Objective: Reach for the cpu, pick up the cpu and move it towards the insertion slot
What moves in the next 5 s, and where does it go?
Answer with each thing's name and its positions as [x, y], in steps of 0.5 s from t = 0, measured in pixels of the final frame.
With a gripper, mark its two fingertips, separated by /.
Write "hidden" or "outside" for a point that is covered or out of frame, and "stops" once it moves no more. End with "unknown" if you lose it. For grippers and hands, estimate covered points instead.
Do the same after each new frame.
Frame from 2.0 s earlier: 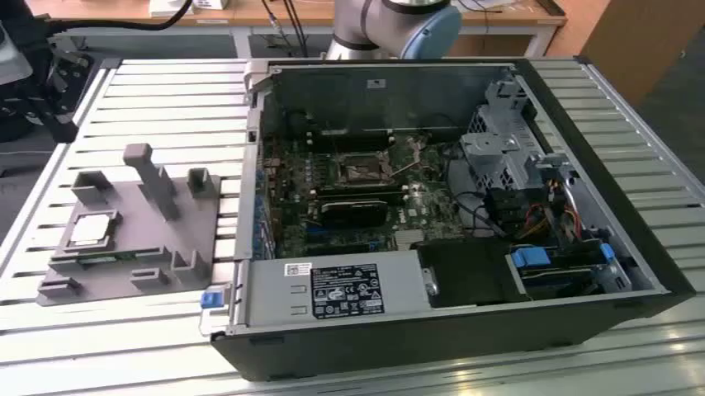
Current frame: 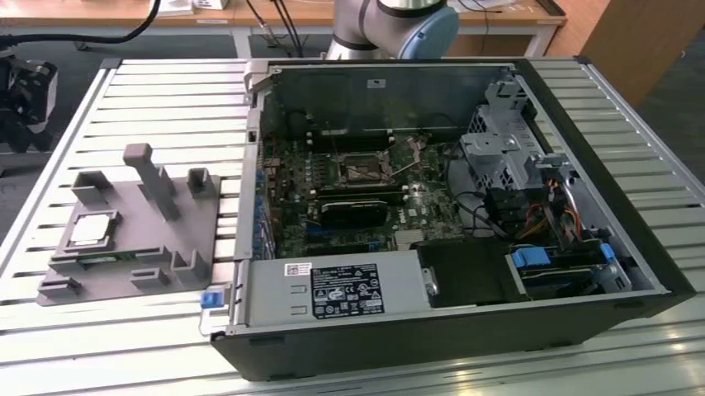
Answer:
gripper: [42, 140]/[35, 141] [58, 146]/[27, 148] [70, 151]/[22, 153] [80, 155]/[17, 158] [85, 160]/[17, 164] [92, 170]/[20, 175] [95, 176]/[25, 180] [98, 180]/[29, 185] [98, 185]/[29, 190] [95, 190]/[27, 195] [96, 194]/[29, 199]

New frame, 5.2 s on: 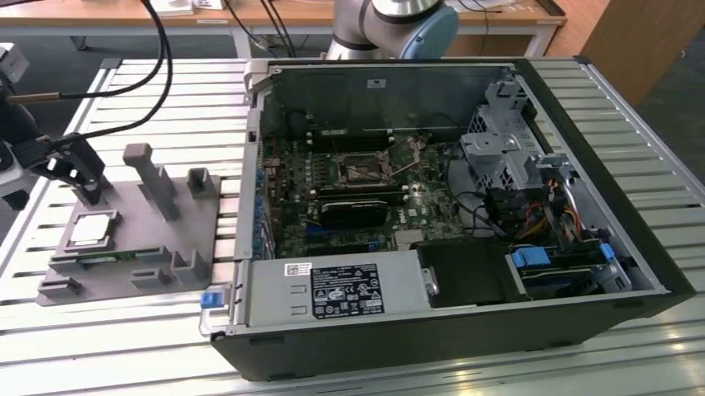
gripper: [97, 196]/[31, 201] [102, 200]/[37, 205] [109, 204]/[45, 209] [112, 208]/[50, 213] [116, 212]/[54, 217] [118, 216]/[57, 221] [119, 218]/[59, 223] [120, 221]/[61, 225] [117, 223]/[65, 227] [117, 222]/[70, 226] [117, 223]/[71, 227]

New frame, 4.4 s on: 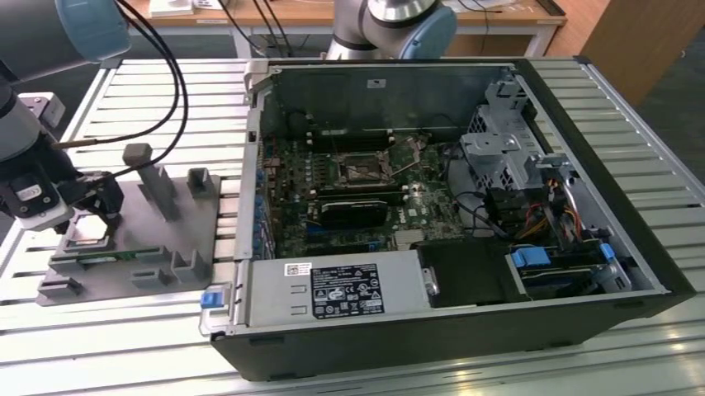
silver square CPU: [90, 229] [90, 229] [90, 229] [90, 229] [89, 227] [87, 225] [84, 221] [79, 216] [74, 211] [71, 208] [69, 206]
gripper: [118, 221]/[67, 225] [117, 223]/[71, 226] [115, 224]/[74, 227] [115, 225]/[75, 228] [112, 225]/[78, 228] [111, 224]/[77, 226] [108, 220]/[74, 223] [104, 214]/[70, 217] [99, 208]/[64, 211] [94, 202]/[58, 205] [94, 202]/[58, 205]

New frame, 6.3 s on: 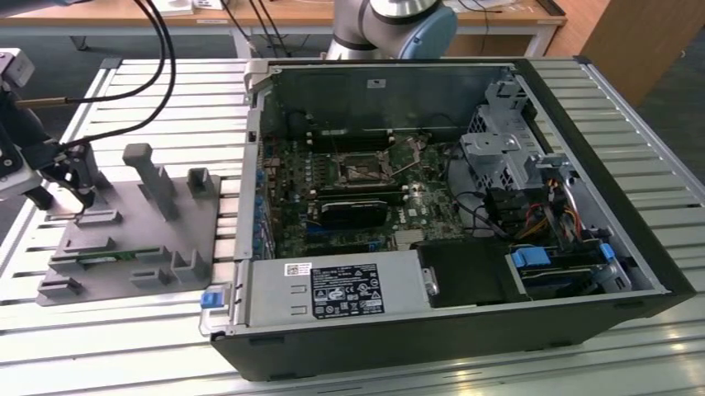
silver square CPU: [65, 201] [65, 201] [63, 199] [61, 198] [59, 196] [58, 193] [56, 191] [55, 191] stops
gripper: [91, 199]/[55, 201] [91, 198]/[54, 201] [90, 197]/[53, 200] [88, 195]/[51, 198] [86, 193]/[49, 196] [85, 192]/[48, 194] [84, 190]/[46, 192] [82, 188]/[44, 190] stops

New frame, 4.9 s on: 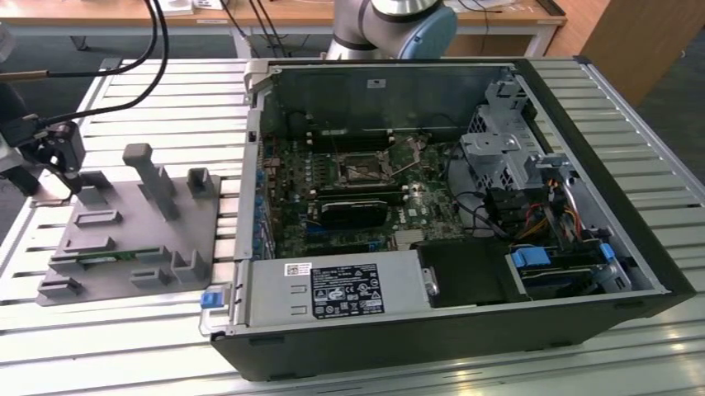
silver square CPU: [52, 188] [51, 187] [49, 185] [48, 184] [46, 183] [43, 180] [41, 178] [39, 175] [37, 173] [34, 169] [30, 165]
gripper: [79, 184]/[41, 187] [78, 183]/[39, 186] [77, 182]/[38, 184] [76, 180]/[37, 183] [75, 179]/[36, 181] [72, 176]/[33, 178] [71, 173]/[31, 176] [69, 171]/[28, 173] [66, 168]/[26, 171] [64, 165]/[23, 168] [61, 161]/[20, 164]

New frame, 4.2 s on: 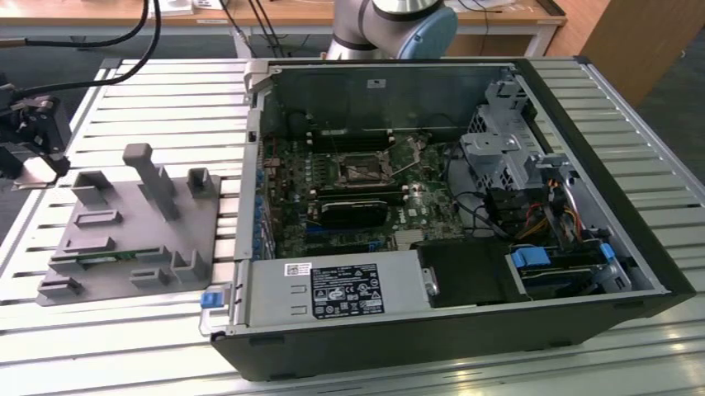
silver square CPU: [36, 172] [32, 168] [28, 164] [24, 160] [20, 155] [16, 151] [11, 145] [5, 137] [1, 130] [0, 121] [0, 112]
gripper: [66, 167]/[25, 170] [63, 164]/[22, 166] [59, 159]/[18, 162] [56, 155]/[14, 158] [53, 151]/[10, 154] [49, 146]/[5, 149] [44, 141]/outside [38, 134]/outside [31, 125]/outside [25, 118]/outside [17, 108]/outside

